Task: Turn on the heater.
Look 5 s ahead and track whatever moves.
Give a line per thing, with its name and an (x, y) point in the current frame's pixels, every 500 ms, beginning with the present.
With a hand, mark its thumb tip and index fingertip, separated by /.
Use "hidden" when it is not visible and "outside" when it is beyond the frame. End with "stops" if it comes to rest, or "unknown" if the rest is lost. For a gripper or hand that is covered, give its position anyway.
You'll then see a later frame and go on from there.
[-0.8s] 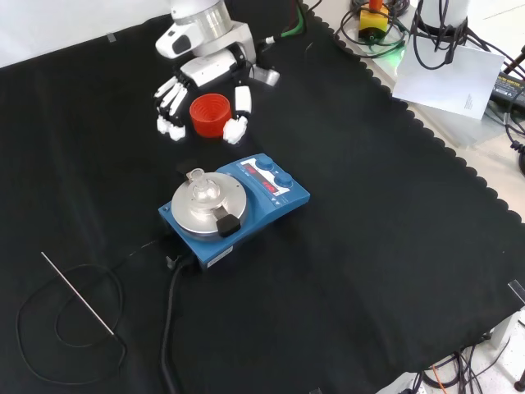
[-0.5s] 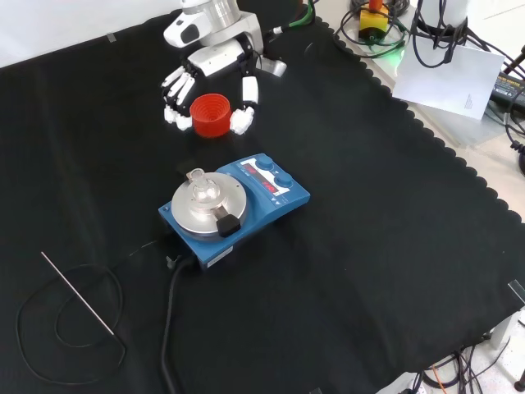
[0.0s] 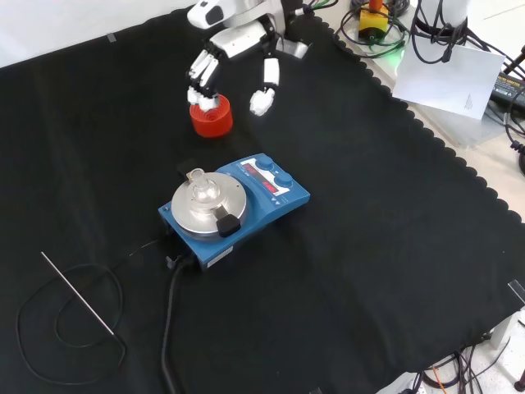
white robot hand: (258, 110)/(208, 105) (283, 99)/(235, 99) (293, 97)/(240, 103) (299, 101)/(252, 117) (307, 110)/(265, 135) (317, 121)/(280, 155) (323, 129)/(289, 167) (322, 134)/(290, 172) (317, 133)/(283, 171) stops

